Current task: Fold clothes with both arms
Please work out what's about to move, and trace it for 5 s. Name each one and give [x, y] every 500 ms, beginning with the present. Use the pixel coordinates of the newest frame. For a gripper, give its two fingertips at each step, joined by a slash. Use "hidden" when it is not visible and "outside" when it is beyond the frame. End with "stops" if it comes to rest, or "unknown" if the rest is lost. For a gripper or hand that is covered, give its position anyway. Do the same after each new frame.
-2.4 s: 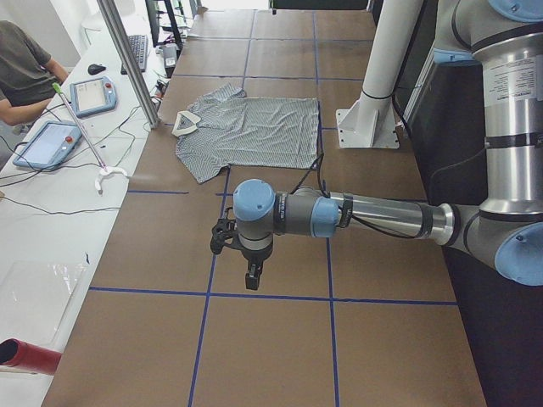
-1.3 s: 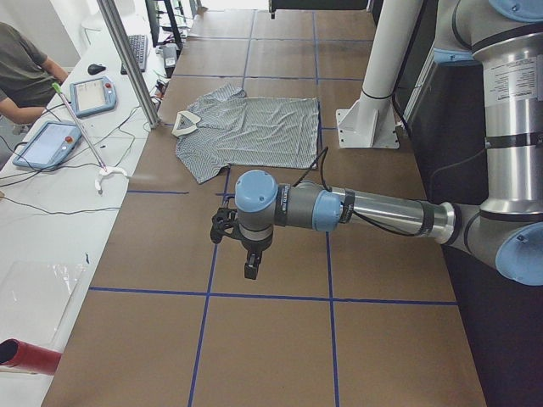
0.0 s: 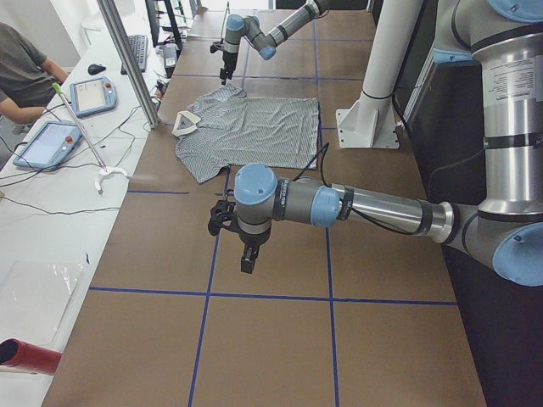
robot's left gripper: [250, 268]/[258, 240] [250, 268]/[258, 240] [250, 268]/[259, 240] [250, 265]/[259, 236] [251, 262]/[259, 234] [242, 247]/[252, 219] [218, 208]/[224, 184] [209, 182]/[209, 164] [199, 183]/[199, 169] [201, 186]/[202, 175] [200, 186]/[200, 177]
robot's right gripper: [225, 87]/[231, 82] [226, 89]/[231, 84] [228, 88]/[228, 88] [224, 99]/[224, 99] [218, 108]/[218, 108] [215, 110]/[219, 107] [219, 100]/[227, 95] [223, 84]/[231, 80] [226, 74]/[233, 71] stops

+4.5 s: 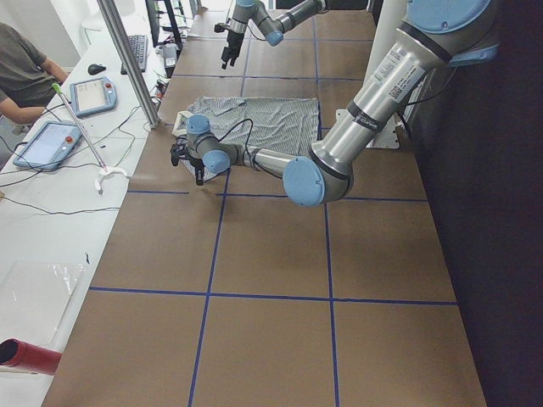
robot's left gripper: [201, 186]/[202, 175] [200, 186]/[200, 177] [201, 186]/[201, 179] [201, 179]/[201, 178] [198, 152]/[198, 151] [200, 142]/[200, 142] [201, 140]/[201, 140] [205, 141]/[205, 138] [229, 136]/[229, 125] [248, 136]/[248, 123] [252, 138]/[252, 124]
robot's right gripper: [225, 72]/[233, 69] [225, 72]/[233, 69] [225, 72]/[233, 69] [225, 72]/[233, 69] [225, 72]/[232, 69] [225, 72]/[233, 69] [225, 72]/[233, 69] [225, 72]/[233, 69] [238, 76]/[246, 73] [279, 90]/[288, 84] [301, 99]/[309, 93]

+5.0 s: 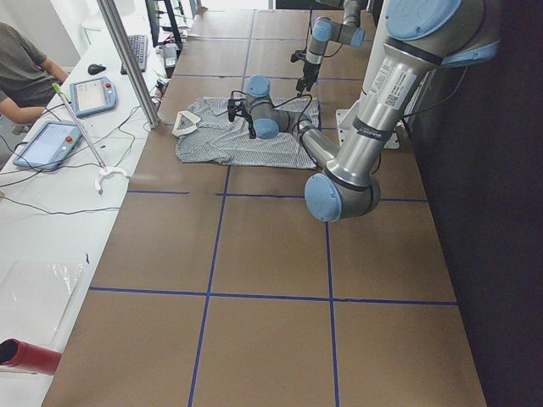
striped polo shirt: [248, 131] [248, 131] [248, 131] [248, 131] [248, 131] [248, 131] [248, 131] [248, 131] [251, 131] [256, 129] [260, 128]
robot's left gripper: [252, 138]/[252, 124] [252, 138]/[252, 124] [252, 138]/[252, 124] [252, 137]/[252, 124] [253, 137]/[252, 122] [275, 140]/[272, 125] [306, 161]/[301, 148] [315, 172]/[310, 161] [315, 172]/[312, 165] [314, 164]/[314, 164] [337, 144]/[337, 143]
robot's right gripper: [300, 99]/[308, 93] [307, 103]/[315, 97] [311, 104]/[317, 98] [312, 103]/[316, 100] [315, 102]/[316, 102] [316, 100]/[316, 100] [316, 99]/[316, 99] [316, 99]/[316, 99] [316, 99]/[316, 99] [316, 99]/[316, 99] [326, 91]/[326, 91]

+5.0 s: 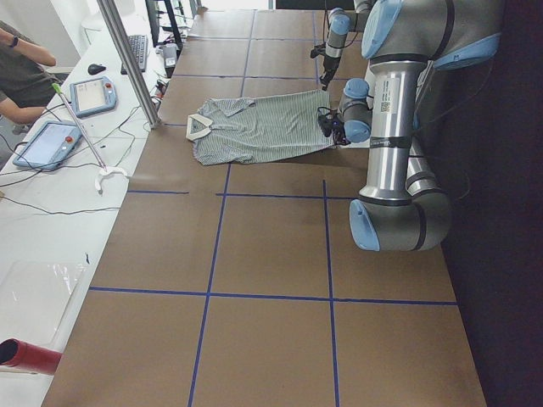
striped polo shirt: [260, 128] [257, 129] [252, 130] [245, 130] [239, 130] [235, 131] stops
robot's left gripper: [336, 145]/[336, 144] [331, 137]/[331, 136] [279, 139]/[279, 139] [234, 150]/[234, 150] [212, 155]/[212, 154] [207, 159]/[207, 158] [206, 162]/[206, 160] [212, 163]/[212, 154] [215, 163]/[214, 154] [214, 163]/[214, 153] [215, 168]/[214, 158]
robot's right gripper: [325, 92]/[325, 92] [317, 83]/[317, 83] [281, 84]/[281, 84] [243, 89]/[243, 89] [224, 91]/[224, 91] [220, 95]/[220, 95] [216, 96]/[221, 93] [238, 91]/[249, 86] [258, 97]/[269, 93] [262, 100]/[272, 97] [265, 100]/[266, 99]

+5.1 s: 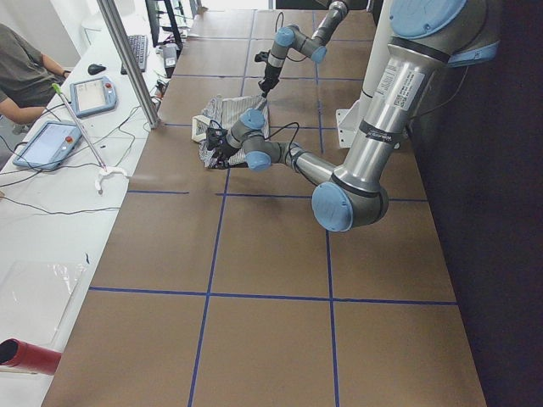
striped polo shirt: [233, 131] [255, 121] [278, 111] [277, 112] [277, 113] [277, 113] [277, 113] [277, 113] [277, 113] [277, 113] [272, 118]
robot's left gripper: [215, 168]/[214, 158] [215, 167]/[215, 157] [230, 153]/[228, 140] [272, 140]/[268, 127] [299, 145]/[295, 134] [301, 148]/[296, 138] [299, 150]/[294, 140] [298, 151]/[294, 142] [297, 152]/[294, 144] [295, 150]/[294, 147] [282, 147]/[282, 147]
robot's right gripper: [265, 99]/[266, 99] [286, 89]/[286, 89] [329, 88]/[330, 88] [321, 85]/[327, 80] [296, 72]/[306, 68] [294, 73]/[305, 68] [291, 71]/[301, 67] stops

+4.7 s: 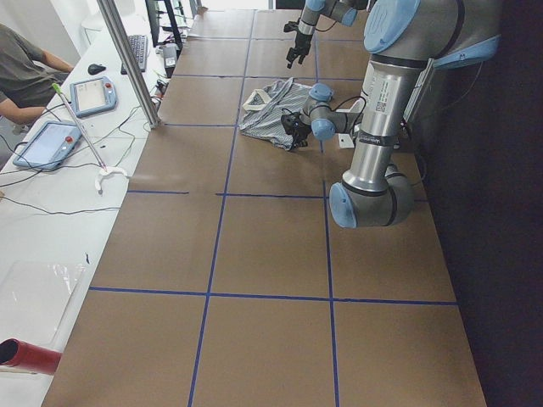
striped polo shirt: [277, 113] [270, 120] [263, 127] [256, 135] [254, 136] stops
robot's left gripper: [293, 148]/[293, 148] [269, 148]/[269, 148] [218, 151]/[218, 151] [197, 157]/[197, 155] [213, 164]/[213, 156] [219, 167]/[219, 158] [220, 166]/[220, 157] [222, 165]/[222, 156] stops
robot's right gripper: [290, 70]/[300, 66] [290, 70]/[300, 66] [291, 70]/[301, 66] [289, 73]/[299, 70] [287, 95]/[296, 90] [297, 113]/[300, 103] [301, 122]/[300, 109] [300, 128]/[299, 115] [298, 127]/[298, 113] [300, 108]/[299, 95] [296, 102]/[294, 89]

